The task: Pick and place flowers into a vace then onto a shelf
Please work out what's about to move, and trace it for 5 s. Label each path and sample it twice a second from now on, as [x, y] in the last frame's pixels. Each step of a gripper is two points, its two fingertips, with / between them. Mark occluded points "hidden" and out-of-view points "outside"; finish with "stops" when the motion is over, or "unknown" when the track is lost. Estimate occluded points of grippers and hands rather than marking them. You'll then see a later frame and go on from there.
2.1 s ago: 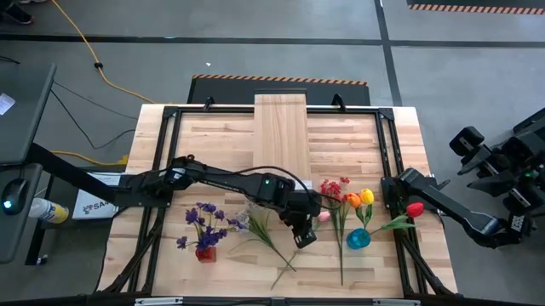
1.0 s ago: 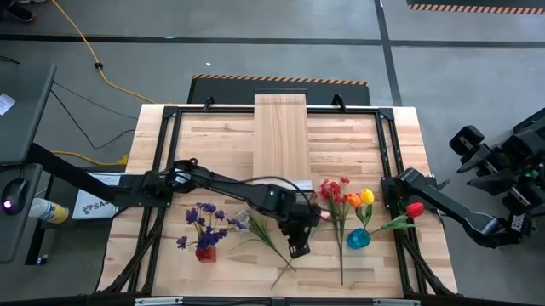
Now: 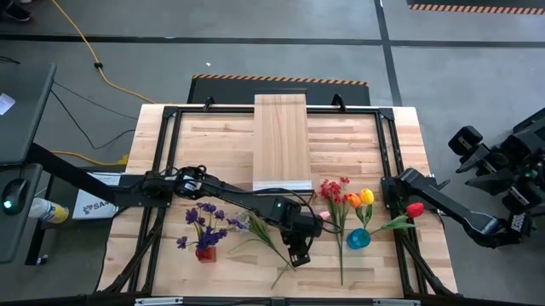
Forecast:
robot's left gripper: [298, 248]/[300, 255] [299, 247]/[301, 254] [295, 247]/[298, 254] [298, 245]/[301, 252] [298, 244]/[301, 252] [295, 247]/[298, 254] [294, 243]/[297, 251] [293, 244]/[296, 251] [293, 247]/[295, 250] [297, 248]/[298, 249] [298, 241]/[299, 242]

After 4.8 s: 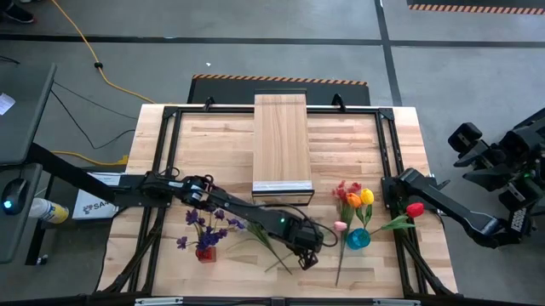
pink tulip: [308, 243] [303, 236] [307, 233] [311, 230] [315, 225] [312, 221] [304, 215] [290, 204] [273, 190] [253, 190] [228, 209]
robot's left gripper: [303, 246]/[303, 247] [297, 238]/[298, 240] [299, 240]/[300, 241] [307, 234]/[309, 236] [312, 232]/[313, 234] [306, 226]/[307, 227] [296, 224]/[298, 226] [295, 211]/[296, 212] [283, 195]/[285, 197] [243, 210]/[245, 212] [227, 229]/[229, 232]

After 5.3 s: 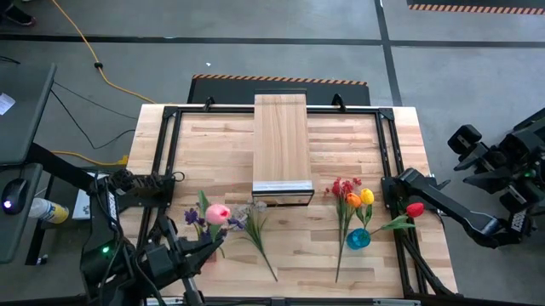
pink tulip: [214, 220] [209, 222] [186, 219] [141, 223] [141, 231] [151, 165] [154, 161] [158, 177] [164, 197] [172, 208] [166, 208]
robot's left gripper: [223, 235]/[224, 238] [217, 233]/[218, 236] [192, 230]/[193, 233] [163, 234]/[163, 237] [156, 238]/[157, 242] [166, 183]/[167, 186] [173, 175]/[174, 178] [158, 201]/[157, 204] [164, 224]/[164, 226] [180, 223]/[180, 226] [176, 223]/[176, 226]
robot's right gripper: [460, 179]/[452, 170] [459, 169]/[452, 160] [459, 165]/[452, 156] [459, 156]/[452, 147] [459, 146]/[453, 137] [459, 146]/[454, 137] [451, 140]/[447, 131] [422, 130]/[418, 123] [435, 123]/[431, 115] stops

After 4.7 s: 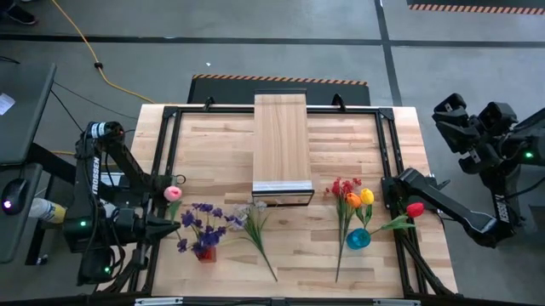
pink tulip: [175, 210] [159, 207] [166, 212] [177, 209] [184, 207] [186, 206] [189, 208] [191, 215] [194, 221] stops
robot's left gripper: [180, 224]/[180, 227] [168, 225]/[168, 228] [175, 225]/[175, 228] [185, 220]/[185, 222] [189, 222]/[189, 224] [193, 219]/[193, 221] [195, 225]/[195, 227] [197, 228]/[197, 230] [198, 231]/[198, 233] [200, 232]/[200, 237] [197, 233]/[198, 241]

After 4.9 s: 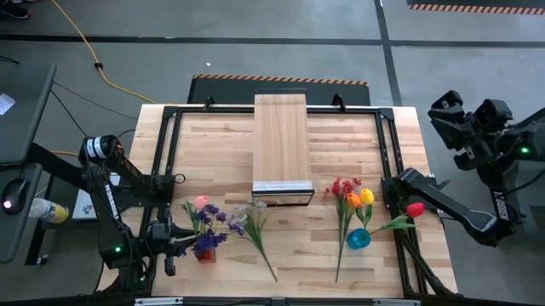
robot's left gripper: [199, 232]/[200, 239] [194, 237]/[194, 244] [193, 242]/[193, 249] [185, 256]/[186, 263] [181, 268]/[180, 276] [189, 276]/[185, 286] [205, 252]/[203, 262] [204, 192]/[203, 202] [228, 152]/[229, 159] [263, 125]/[265, 131] [288, 129]/[290, 134]
robot's right gripper: [430, 120]/[427, 112] [426, 118]/[423, 110] [426, 118]/[423, 110] [426, 122]/[422, 114] [433, 126]/[429, 117] [435, 135]/[430, 125] [435, 132]/[430, 123] stops

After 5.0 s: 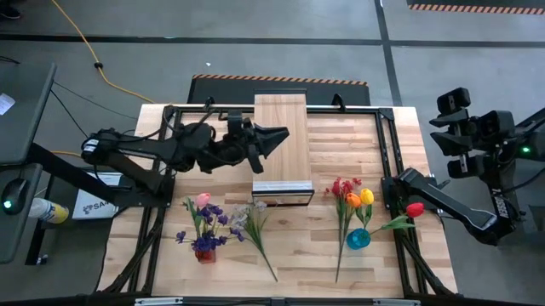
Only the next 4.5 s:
robot's left gripper: [288, 129]/[290, 134] [294, 159]/[294, 165] [295, 177]/[295, 183] [313, 181]/[313, 187] [322, 195]/[321, 201] [333, 206]/[332, 213] [332, 212]/[330, 218] [326, 213]/[323, 219] [321, 217]/[319, 223] [316, 227]/[314, 232]
robot's right gripper: [430, 133]/[429, 122] [429, 133]/[427, 122] [418, 126]/[416, 116] [418, 127]/[415, 117] [418, 137]/[414, 127] stops

